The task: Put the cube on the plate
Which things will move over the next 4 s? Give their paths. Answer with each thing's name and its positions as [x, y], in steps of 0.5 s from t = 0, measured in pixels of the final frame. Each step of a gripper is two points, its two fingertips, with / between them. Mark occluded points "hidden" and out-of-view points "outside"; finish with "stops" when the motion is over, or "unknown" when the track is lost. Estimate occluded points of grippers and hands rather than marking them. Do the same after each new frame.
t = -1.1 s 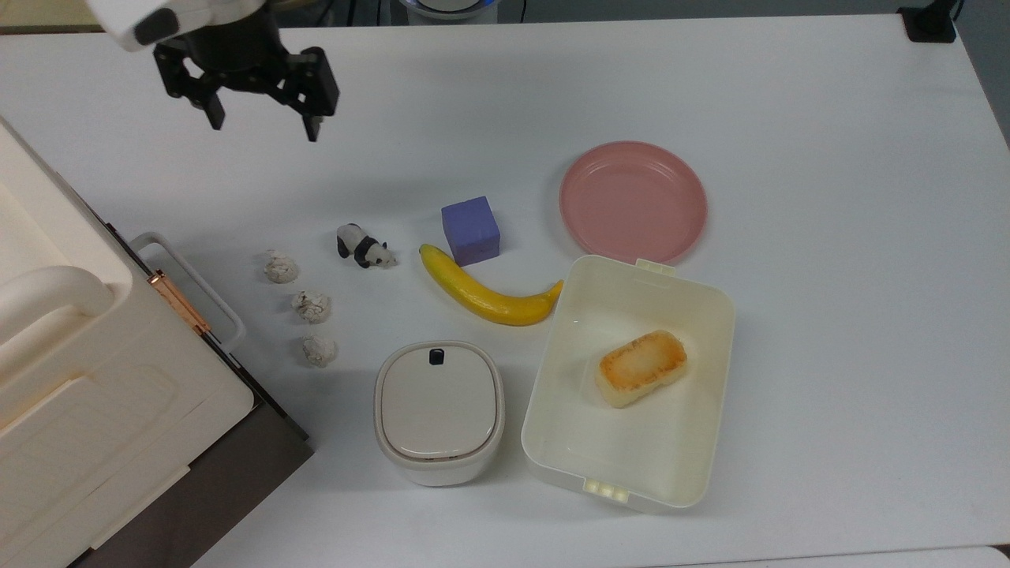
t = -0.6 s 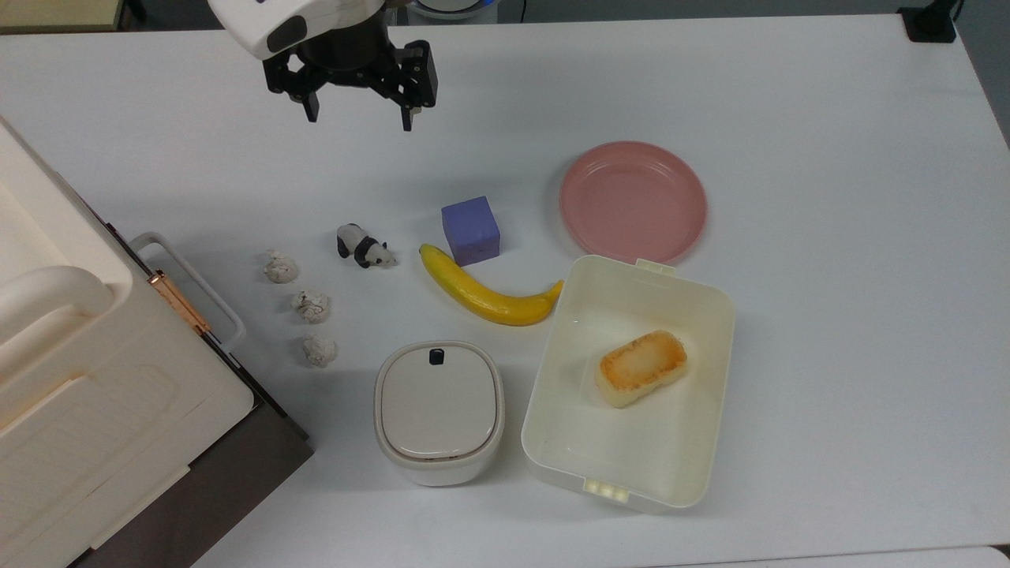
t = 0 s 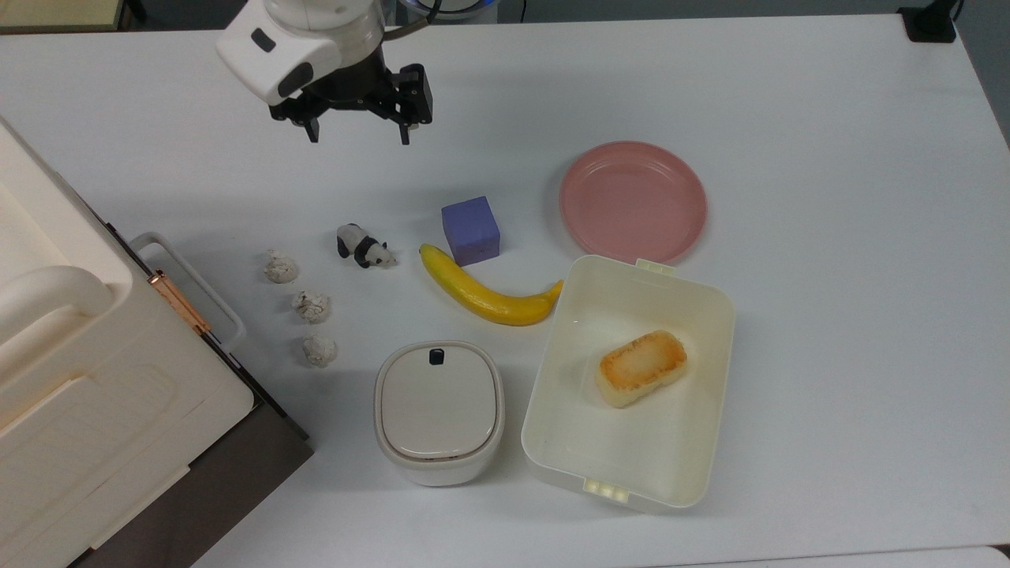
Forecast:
purple cube: [470, 230] [470, 230] [470, 230] [470, 231] [475, 227] [501, 207] [563, 191] [631, 200] [631, 200]
gripper: [321, 132]/[403, 135] [379, 167]/[457, 160] [432, 222]/[500, 212] [447, 227]/[498, 218] [453, 226]/[490, 219] [487, 195]/[524, 186] [552, 176]/[590, 168] [598, 166]/[659, 161] [573, 165]/[640, 165]

